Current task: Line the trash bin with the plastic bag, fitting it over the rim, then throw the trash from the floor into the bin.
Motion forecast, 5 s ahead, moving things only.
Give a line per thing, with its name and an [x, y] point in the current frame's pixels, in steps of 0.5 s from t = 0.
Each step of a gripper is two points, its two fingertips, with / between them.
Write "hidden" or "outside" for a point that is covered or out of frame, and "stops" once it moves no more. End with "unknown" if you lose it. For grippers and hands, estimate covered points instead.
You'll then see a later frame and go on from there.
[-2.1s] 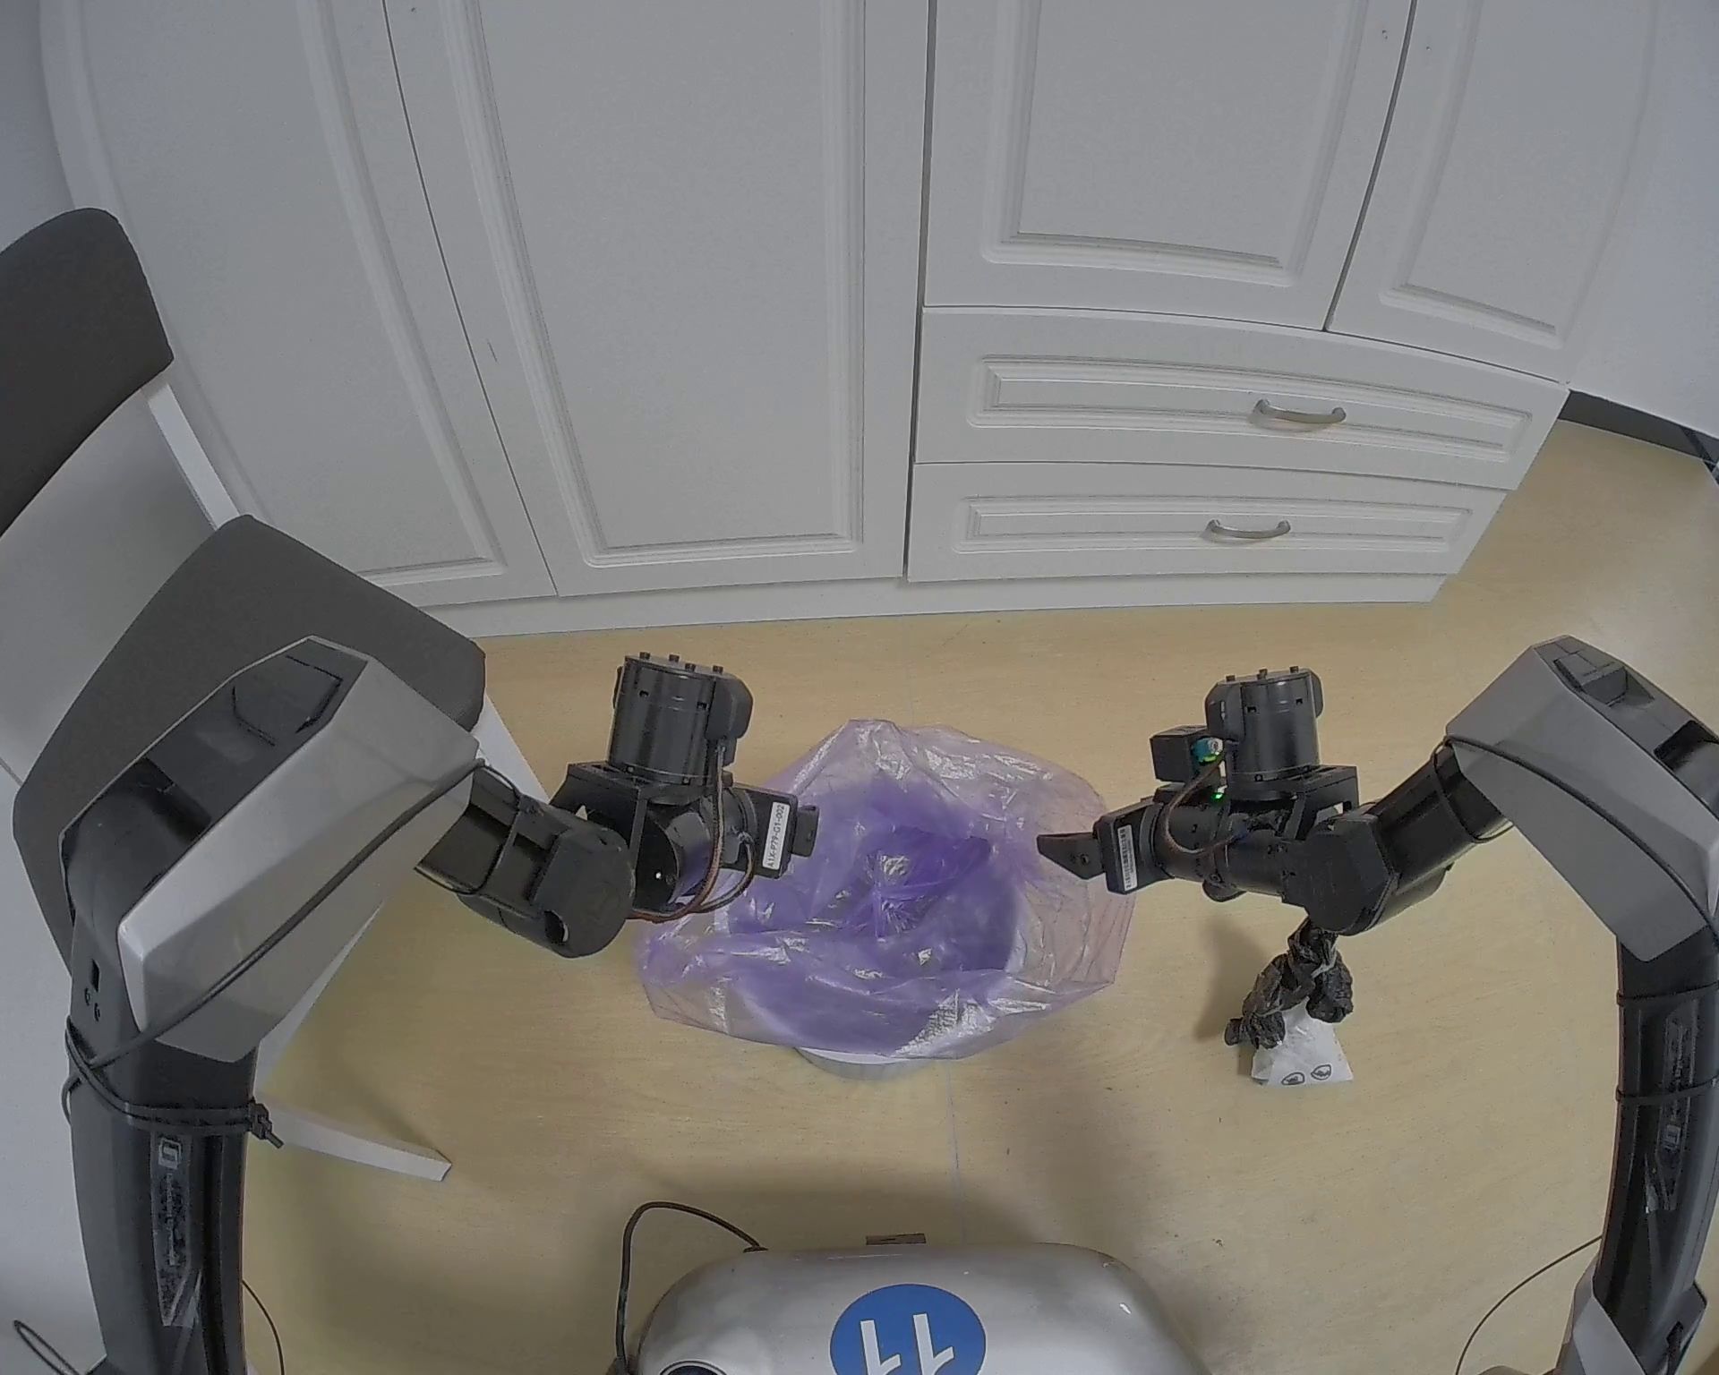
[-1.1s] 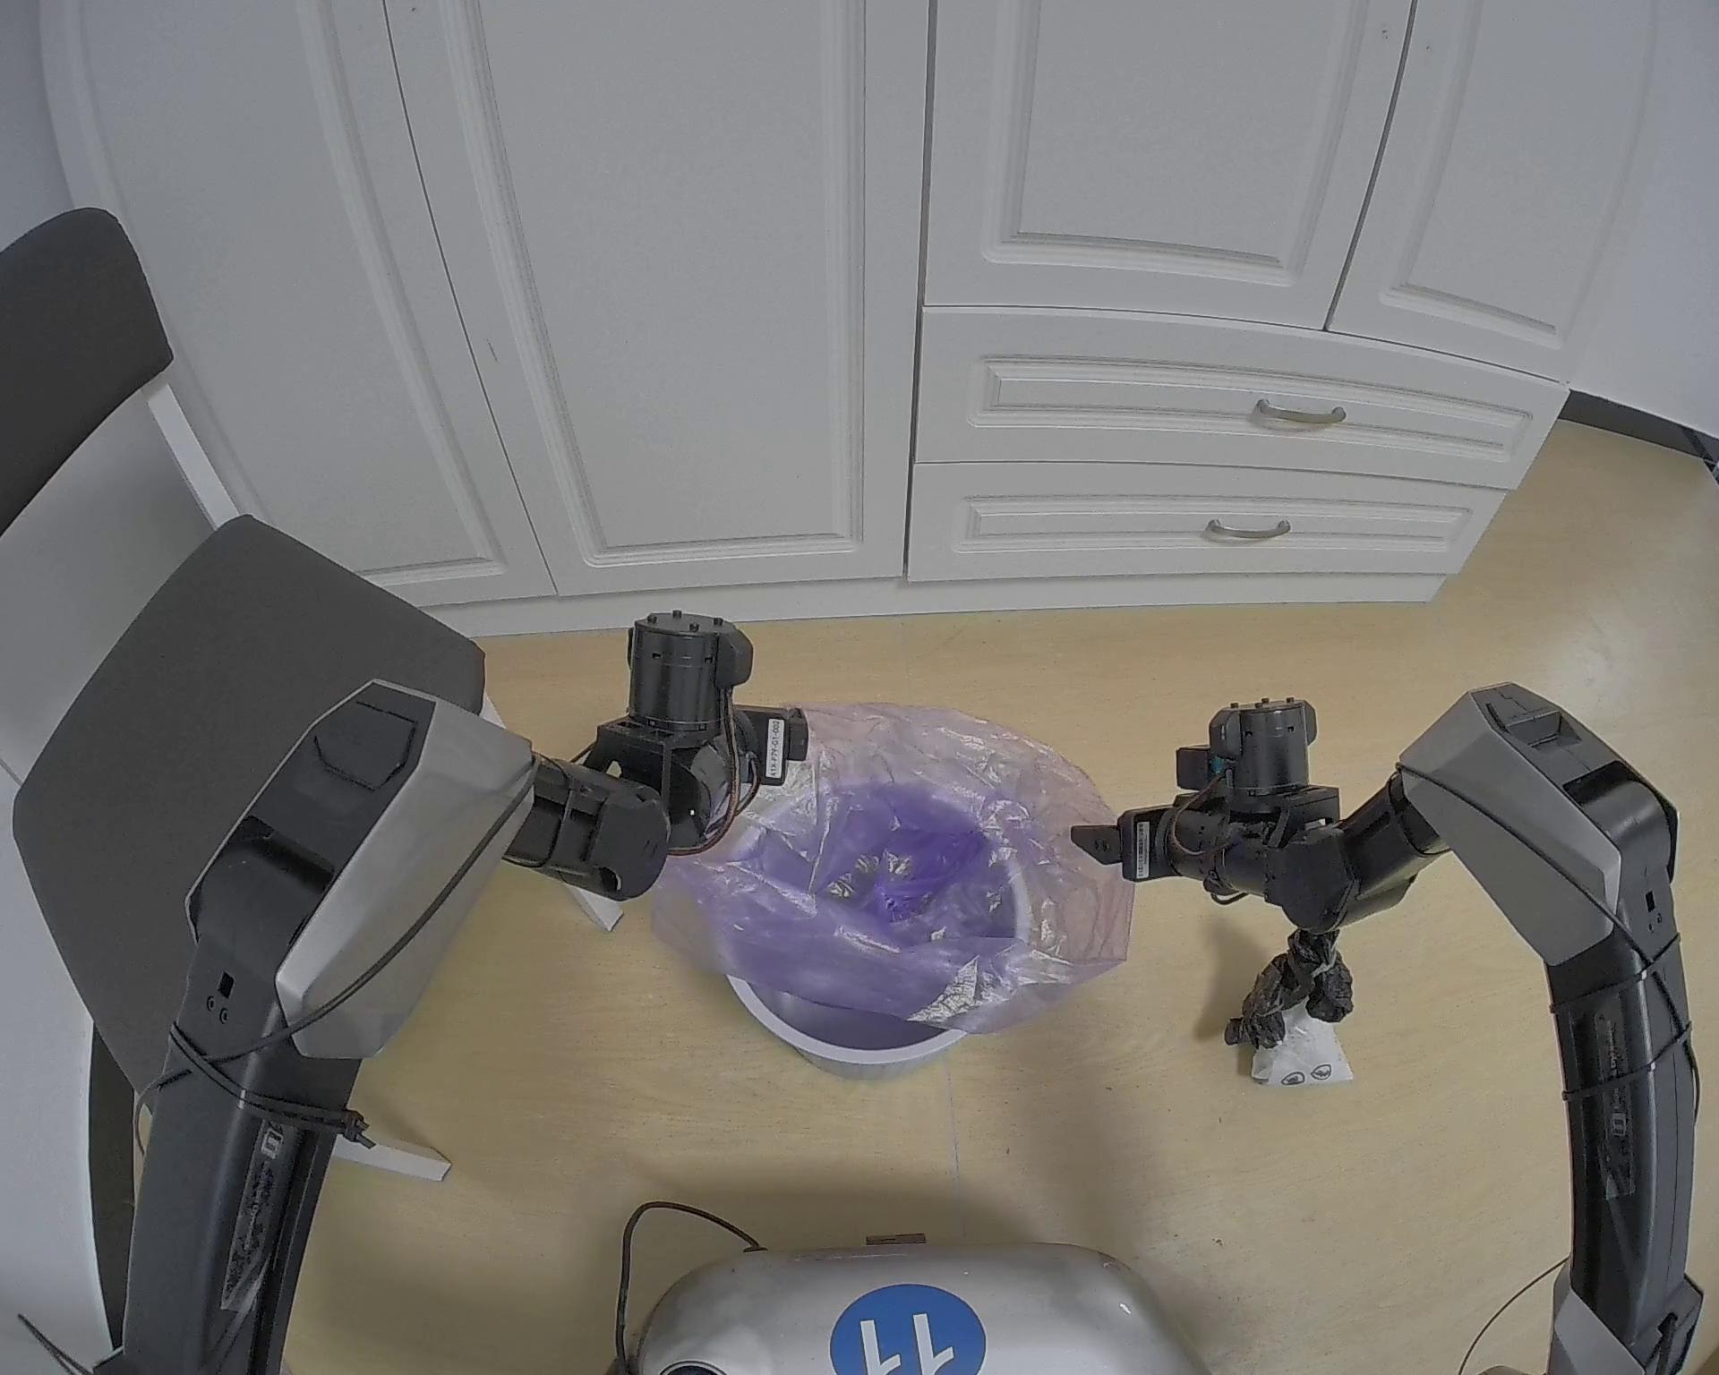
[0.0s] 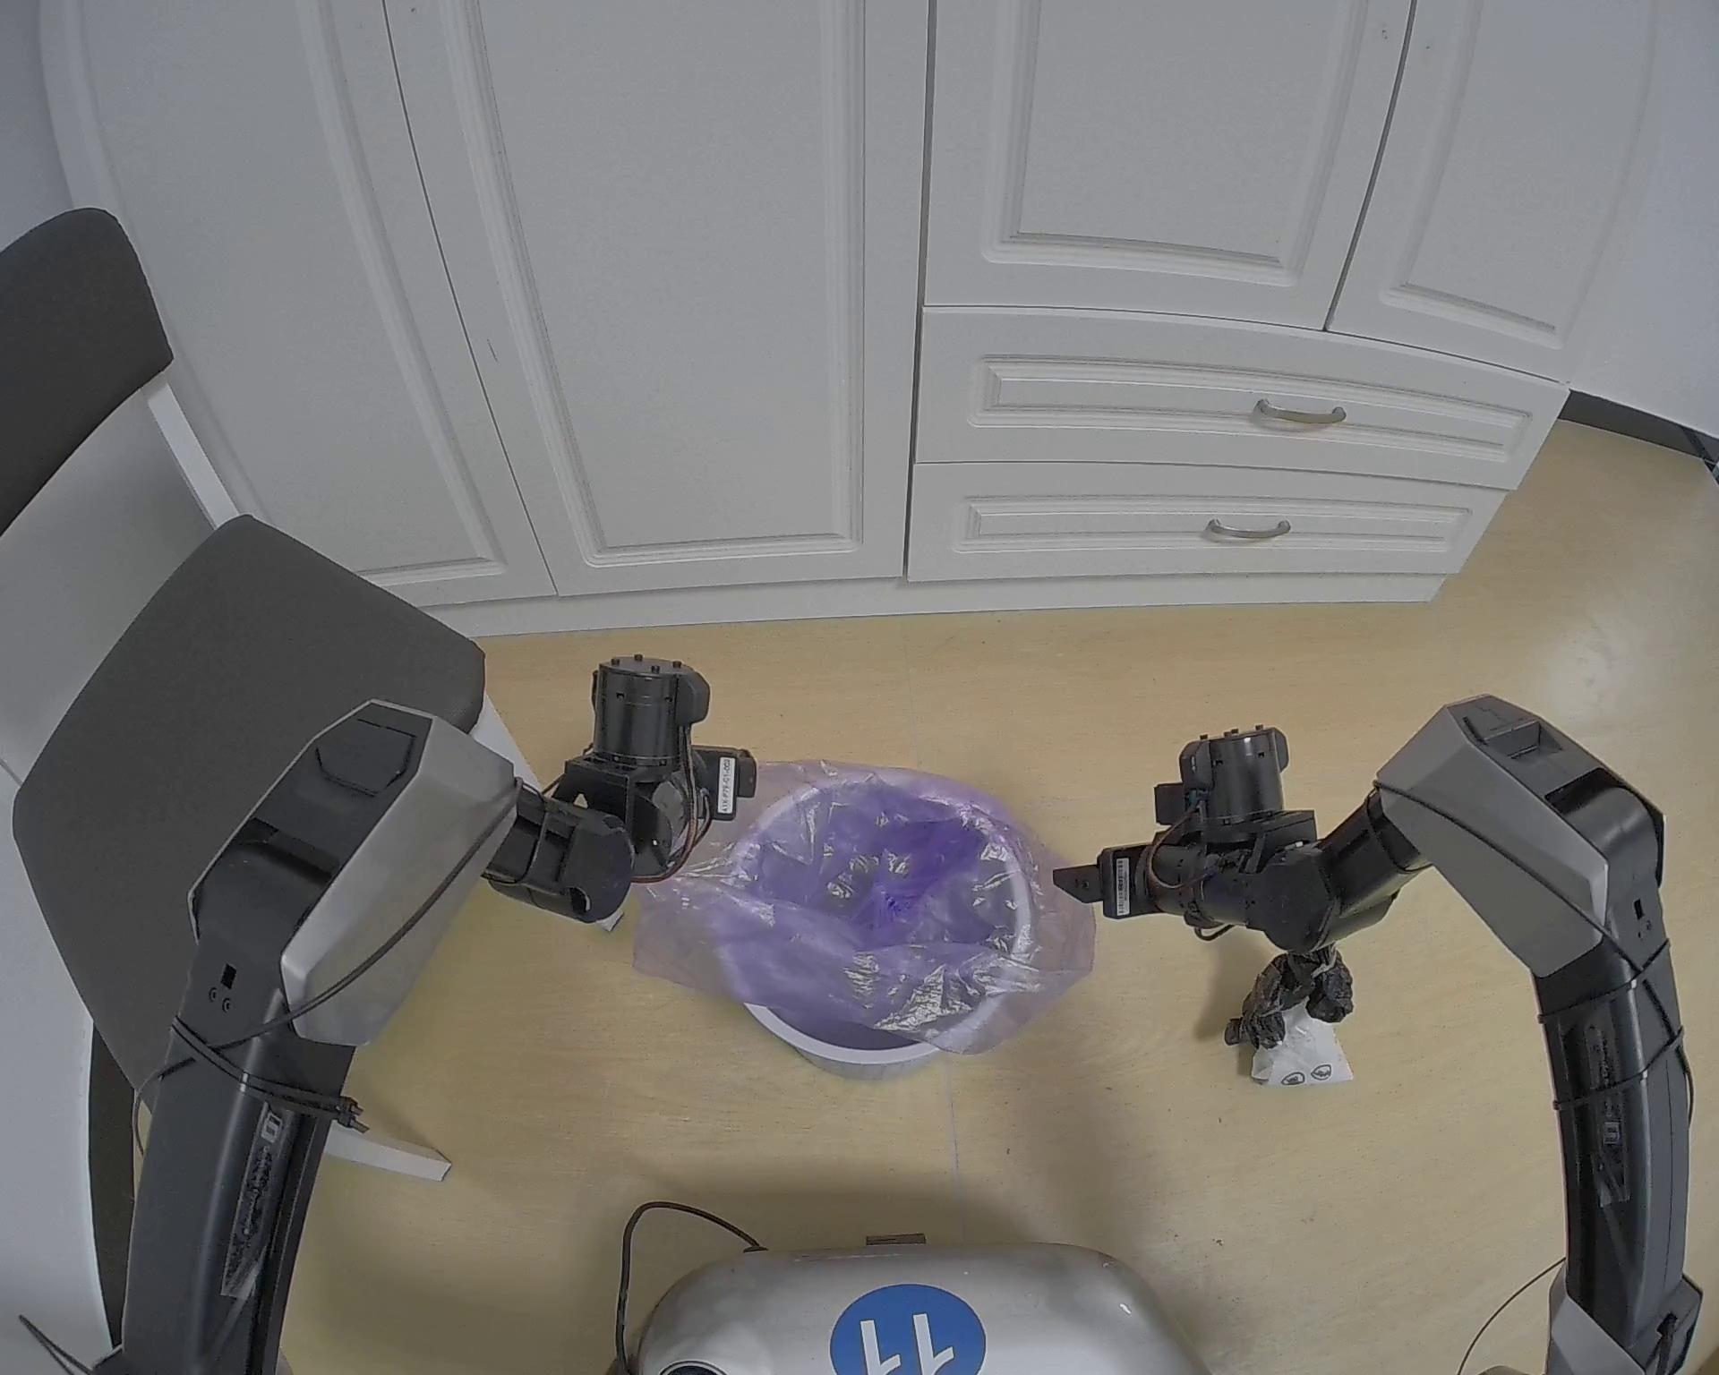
purple plastic bag: [876, 902] [873, 902] [868, 917] [862, 927] [858, 936] [865, 940] stops
robot's left gripper: [625, 754]/[737, 762] [623, 794]/[744, 813] [613, 864]/[734, 909] [578, 923]/[696, 975] [573, 947]/[688, 994] [582, 960]/[693, 996] [559, 963]/[675, 999] [538, 953]/[659, 986] stops
robot's right gripper: [1060, 878]/[1156, 864] [1049, 926]/[1145, 888] [1019, 1040]/[1111, 981] [953, 1122]/[1043, 1049] [955, 1132]/[1044, 1059] [984, 1117]/[1076, 1044] [1085, 1060]/[1171, 982] [1046, 1041]/[1134, 971] [1015, 998]/[1109, 948] [1033, 994]/[1123, 953] [1058, 1001]/[1148, 963]

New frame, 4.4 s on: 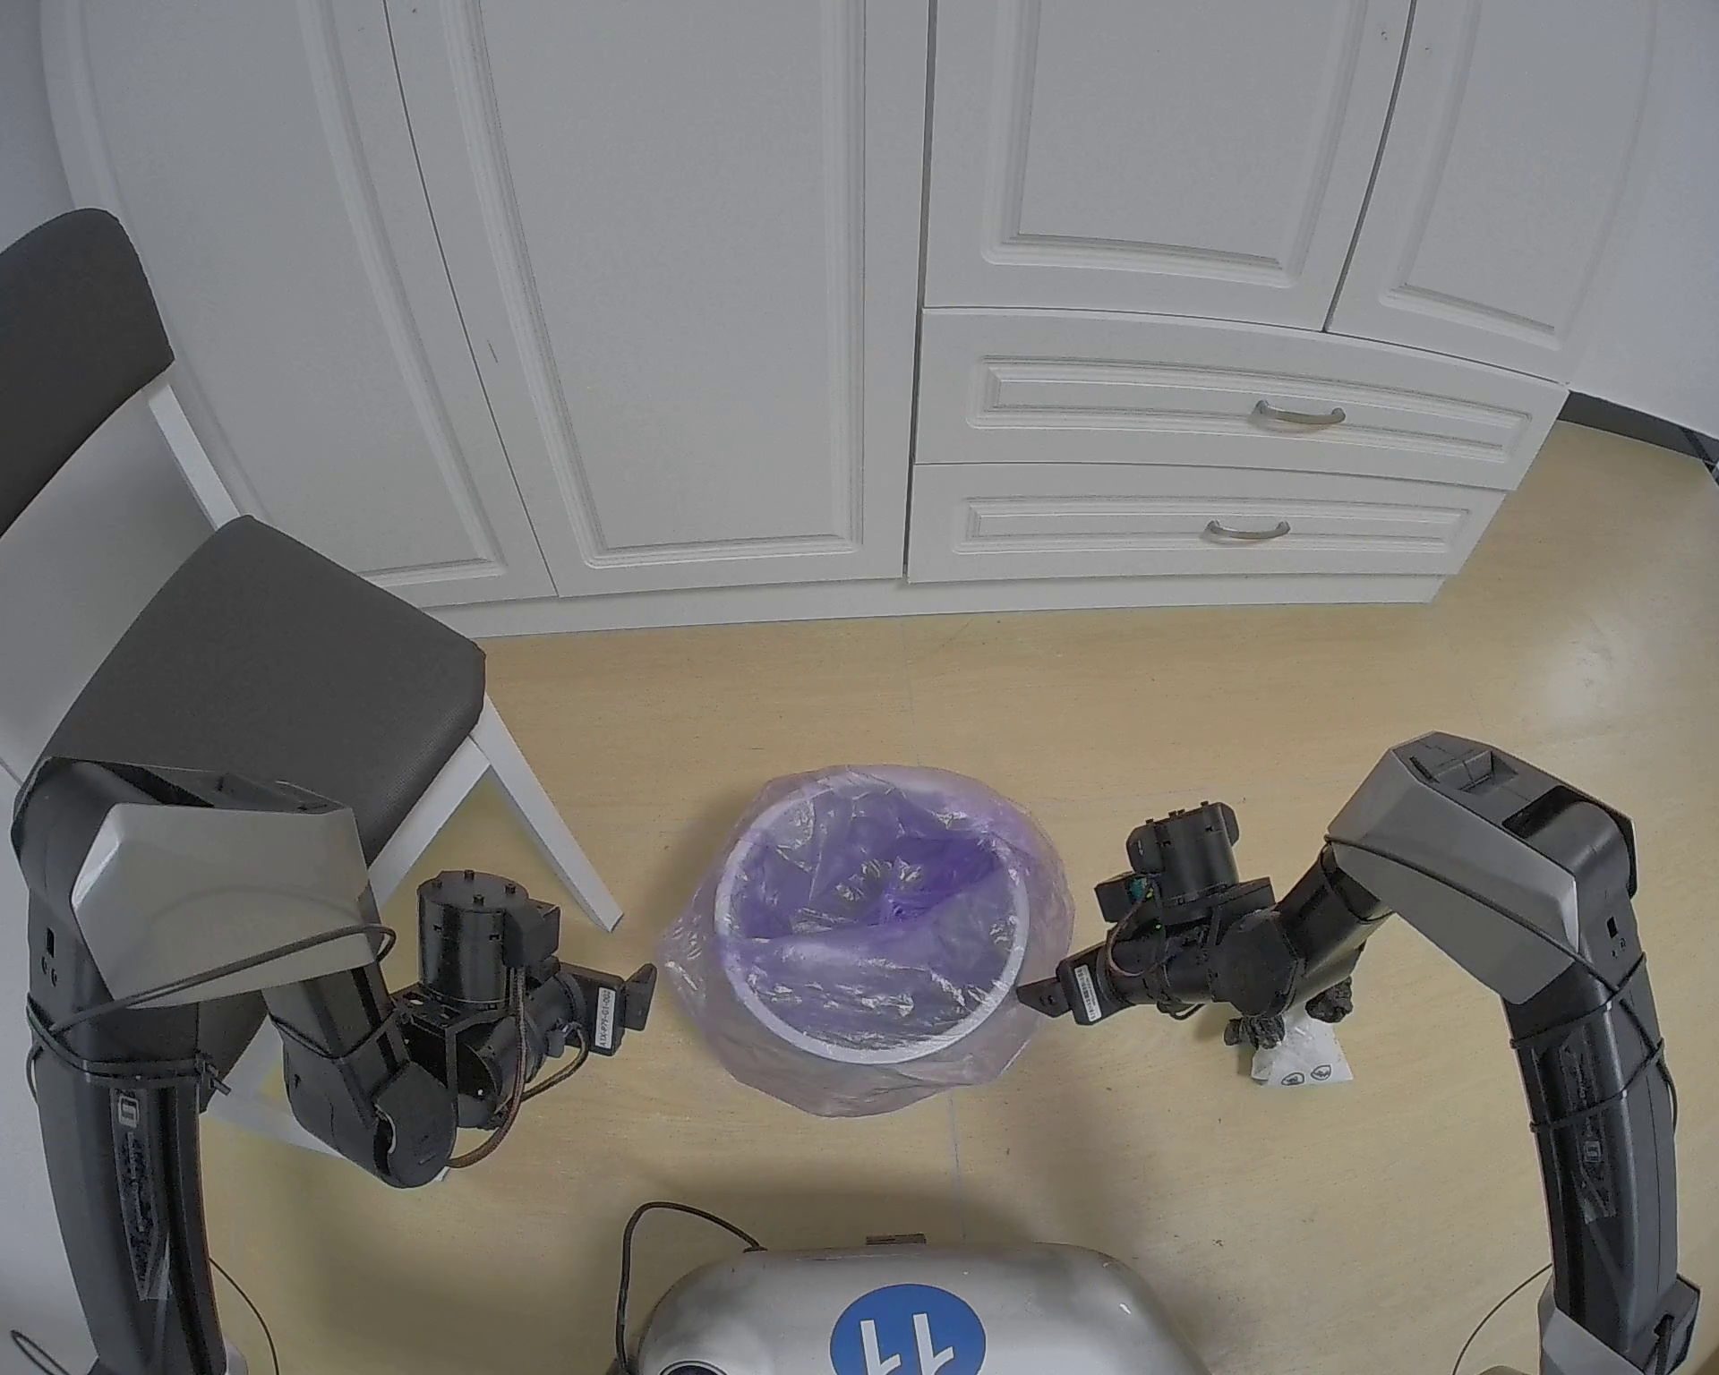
robot's left gripper: [525, 946]/[646, 976] [533, 943]/[655, 974] [533, 959]/[656, 988] [523, 964]/[645, 990] [530, 972]/[652, 999] [532, 964]/[655, 991] [550, 915]/[673, 937] [606, 884]/[728, 907] [701, 848]/[821, 878] [705, 846]/[823, 875] [694, 826]/[811, 854]
robot's right gripper: [1024, 992]/[1116, 949] [1056, 992]/[1145, 955] [1077, 980]/[1167, 930] [967, 879]/[1074, 865] [951, 922]/[1062, 896] [1008, 957]/[1113, 909] [969, 901]/[1079, 877] [951, 989]/[1059, 942] [964, 1017]/[1067, 959] [995, 909]/[1103, 873] [1014, 905]/[1120, 873]

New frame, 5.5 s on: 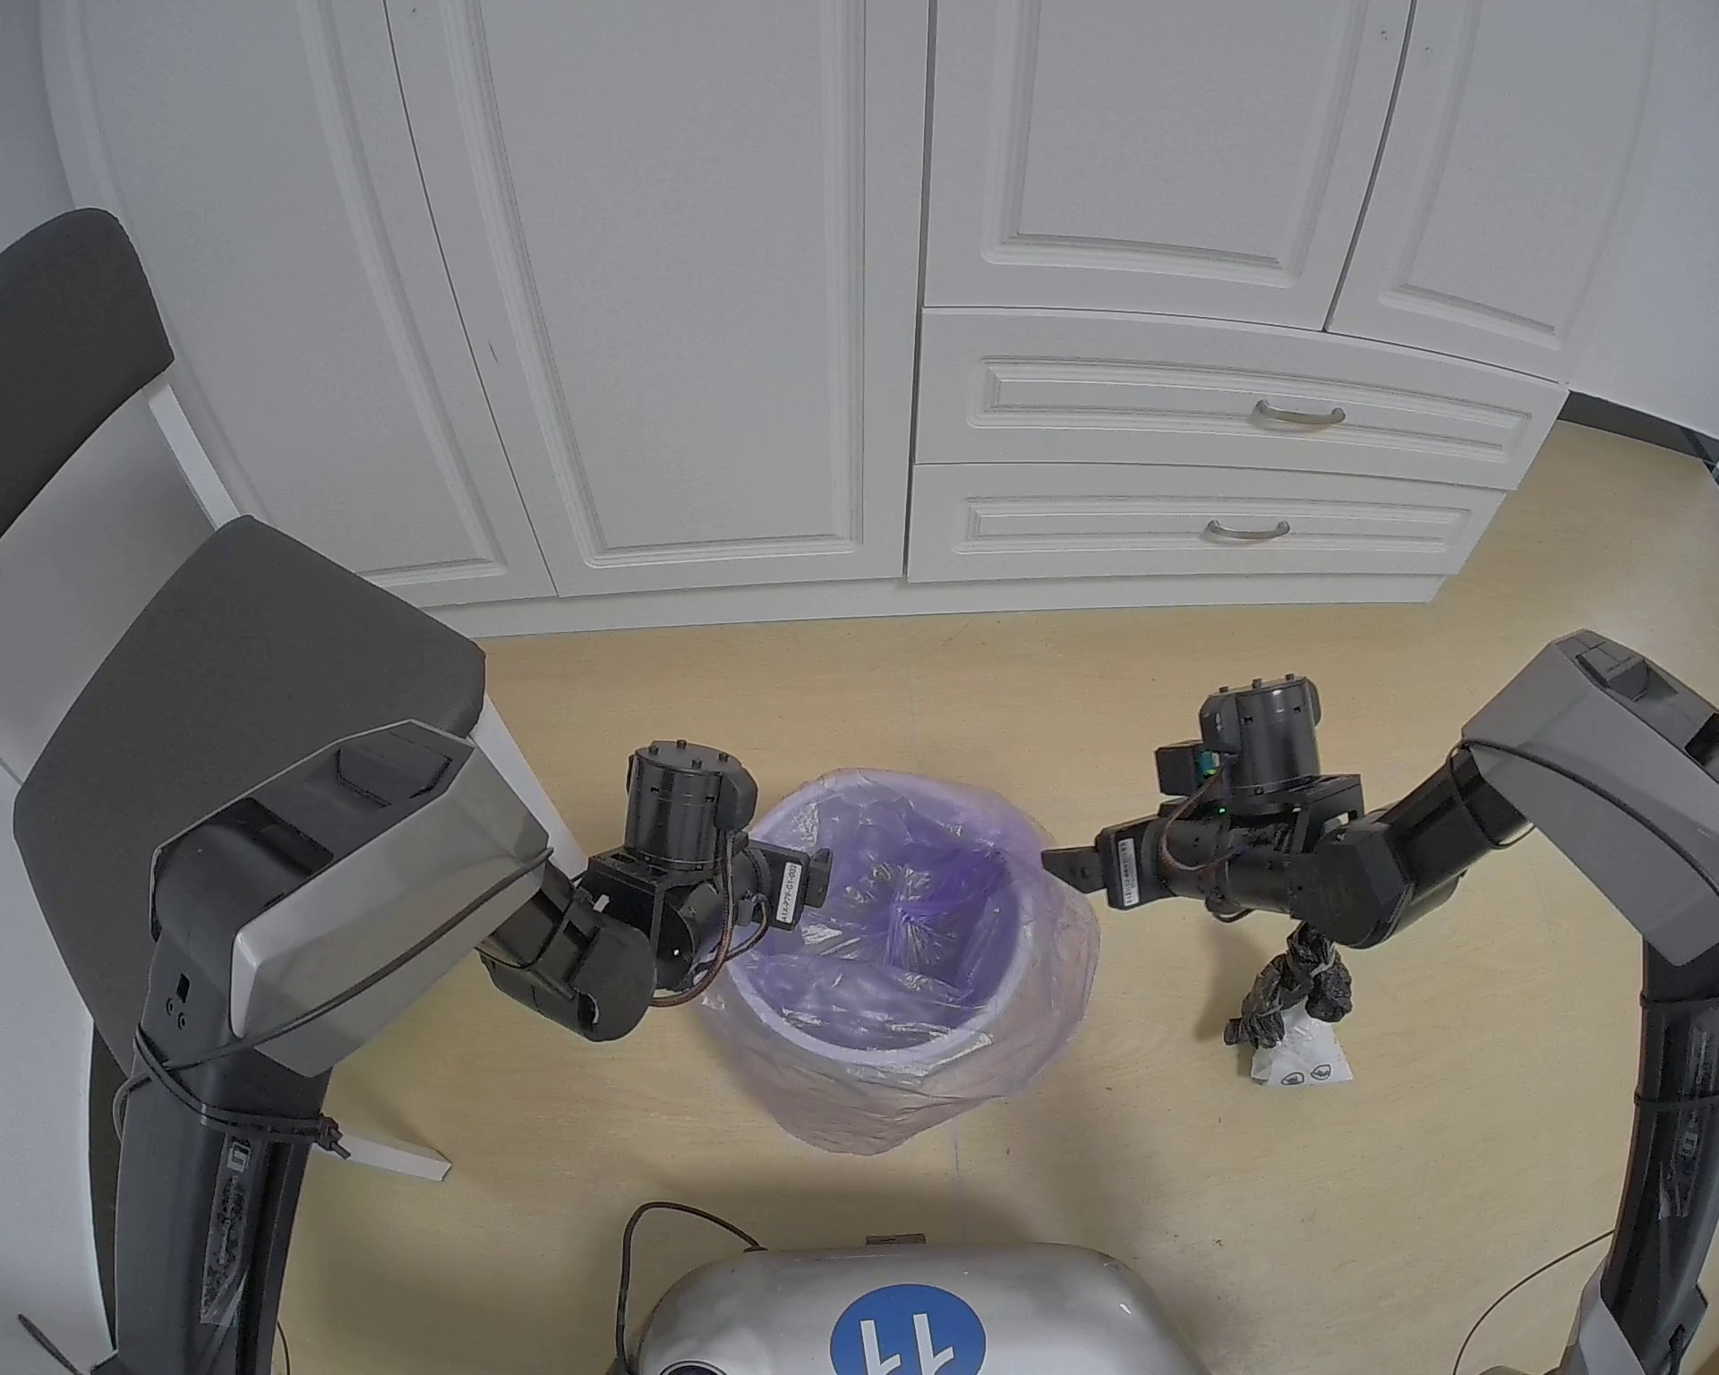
robot's left gripper: [703, 831]/[821, 860] [681, 831]/[805, 861] [676, 844]/[804, 875] [651, 881]/[784, 908] [616, 899]/[752, 922] [582, 907]/[721, 930] [577, 902]/[719, 927] [581, 897]/[724, 920] [568, 891]/[709, 911] [562, 895]/[700, 915] [559, 924]/[693, 947]
robot's right gripper: [1050, 860]/[1155, 830] [1079, 913]/[1173, 885] [1043, 923]/[1136, 918] [1078, 943]/[1173, 943] [1161, 1002]/[1261, 1005] [1252, 1048]/[1351, 1052] [1253, 1055]/[1355, 1053] [1253, 994]/[1356, 968] [1248, 849]/[1340, 839] [1248, 875]/[1329, 871] [1262, 975]/[1340, 964]

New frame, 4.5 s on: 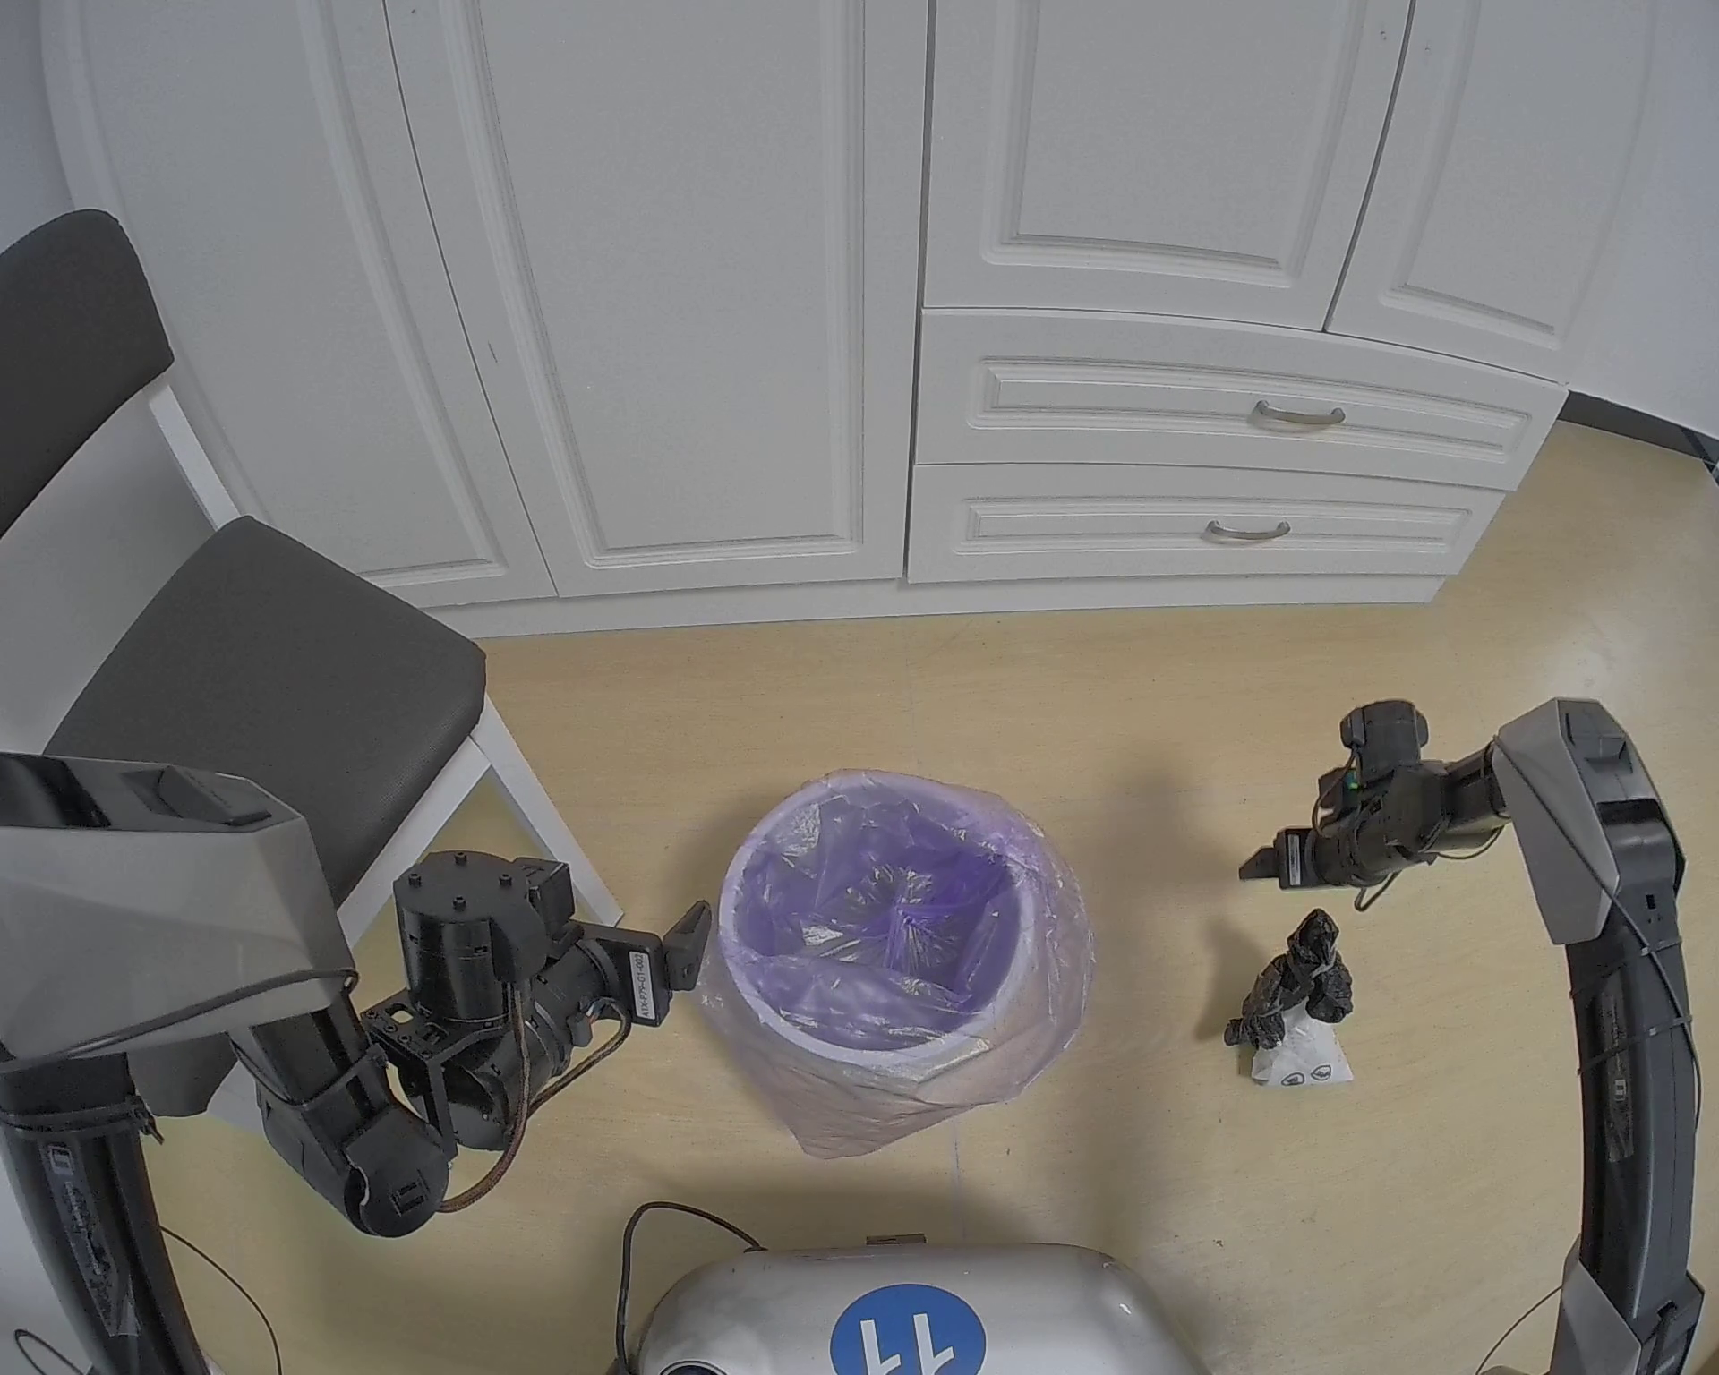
crumpled black and white trash: [1297, 1002] [1297, 1013] [1297, 1024] [1265, 946] [1225, 846] [1071, 775] [919, 847] [881, 932] [878, 974] [890, 945] [903, 917]
robot's left gripper: [562, 895]/[700, 915] [559, 924]/[693, 947] [557, 931]/[690, 954] [566, 935]/[701, 961] [539, 907]/[679, 929] [505, 860]/[649, 878] [502, 852]/[646, 870] [501, 854]/[645, 871] [498, 850]/[643, 867] [444, 766]/[602, 790] [436, 763]/[594, 787]
robot's right gripper: [1248, 875]/[1329, 871] [1262, 975]/[1340, 964] [1282, 978]/[1300, 975] [1287, 934]/[1291, 933] [1271, 801]/[1275, 801] [1091, 663]/[1096, 664] [902, 791]/[907, 791] [888, 880]/[893, 880] [889, 909]/[895, 908] [885, 884]/[890, 883] [894, 870]/[899, 869]

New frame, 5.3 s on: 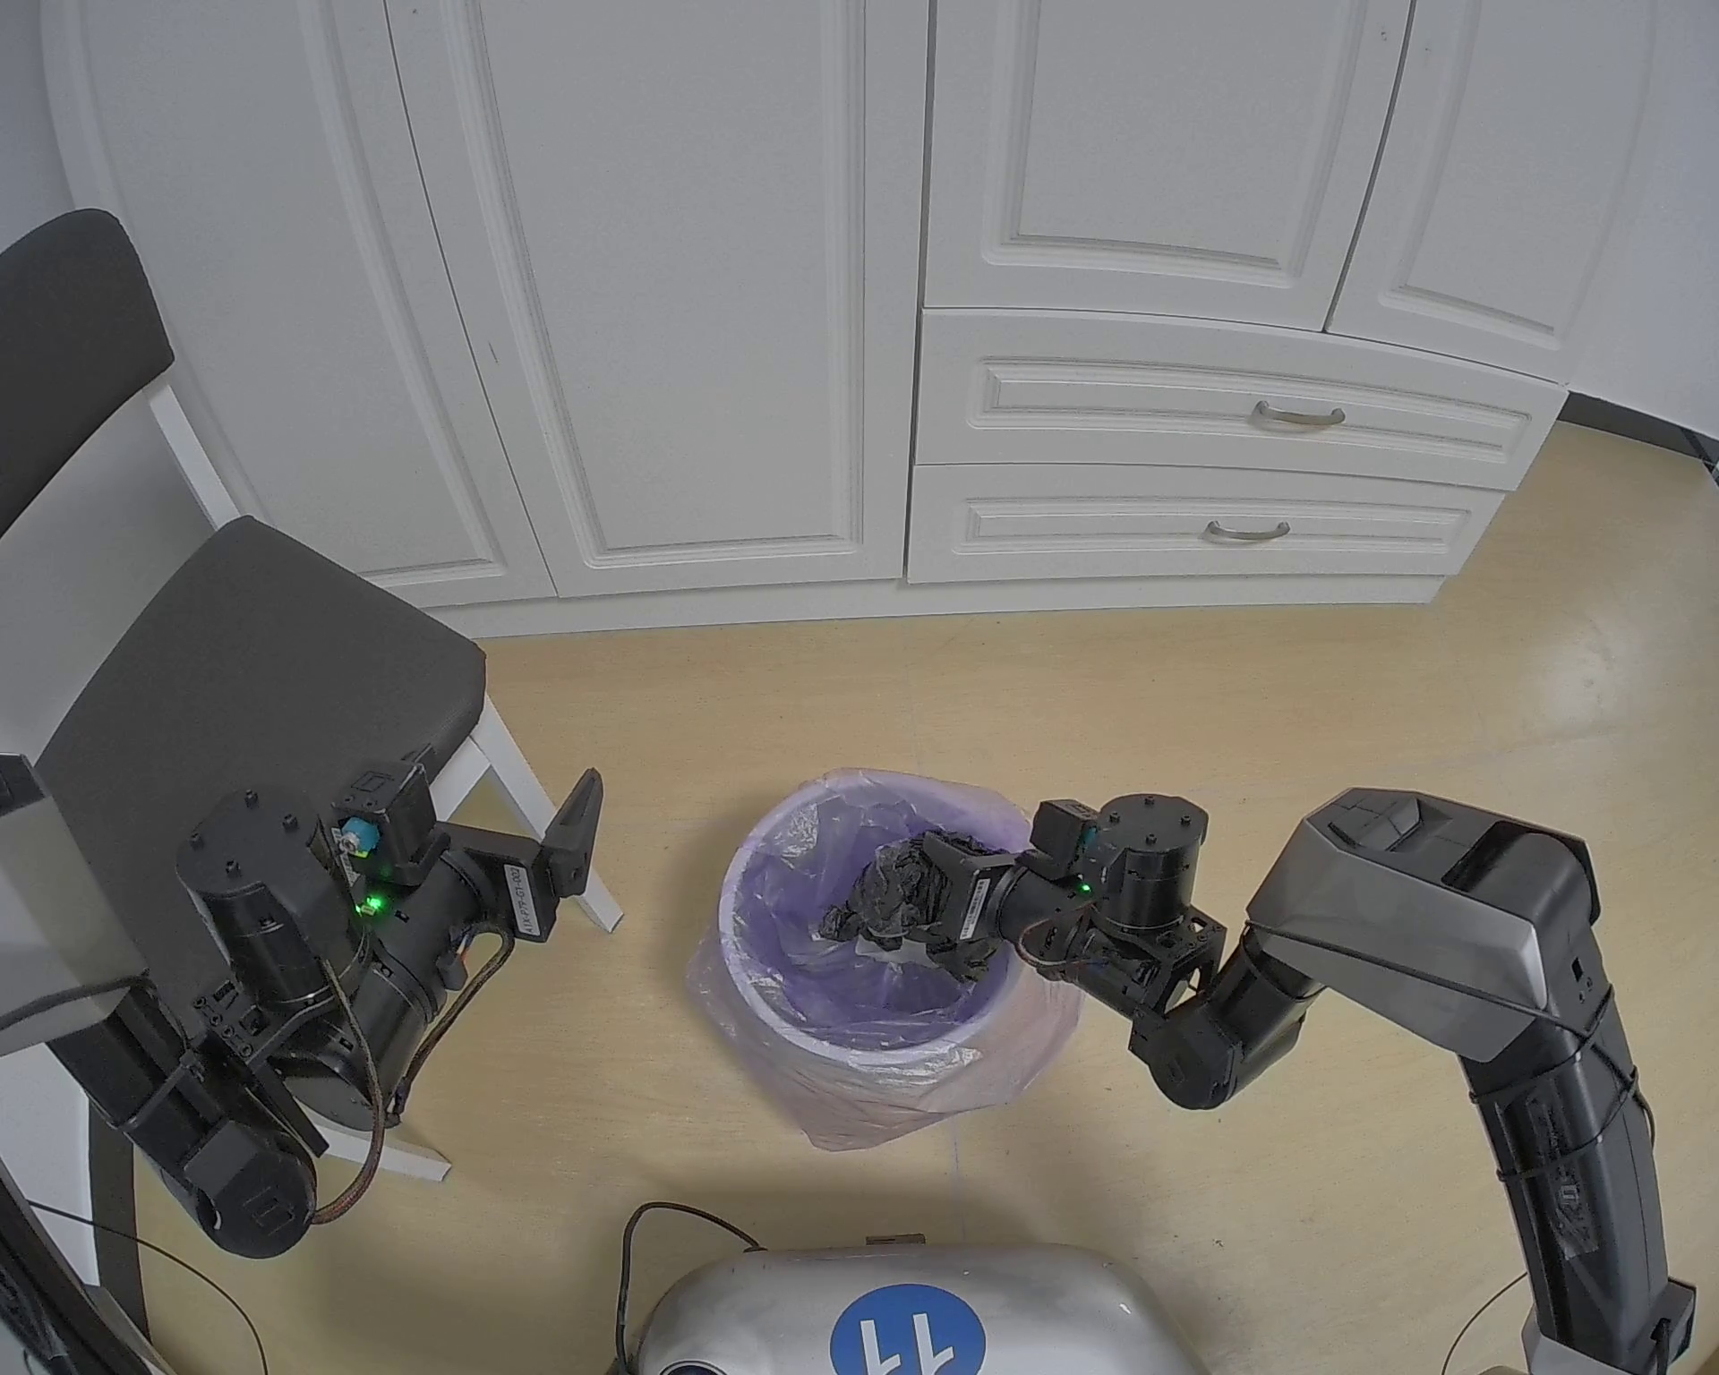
crumpled black and white trash: [911, 900] [895, 924] [879, 949] [863, 941] [860, 952] [862, 965] stops
robot's left gripper: [433, 762]/[590, 787] [424, 764]/[579, 787] [422, 770]/[574, 793] [428, 781]/[579, 805] [419, 778]/[569, 800] [418, 777]/[568, 799] [407, 778]/[555, 802] [399, 780]/[545, 804] [400, 780]/[546, 803] [408, 790]/[552, 813] [409, 794]/[550, 814]
robot's right gripper: [929, 842]/[934, 842] [856, 905]/[861, 905] [887, 892]/[892, 891] [841, 904]/[847, 904] [852, 882]/[887, 881] [827, 840]/[928, 838] [978, 851]/[1079, 817] [1123, 886]/[1203, 843] [1034, 938]/[1118, 921] [1010, 952]/[1097, 940] [1020, 967]/[1105, 960]

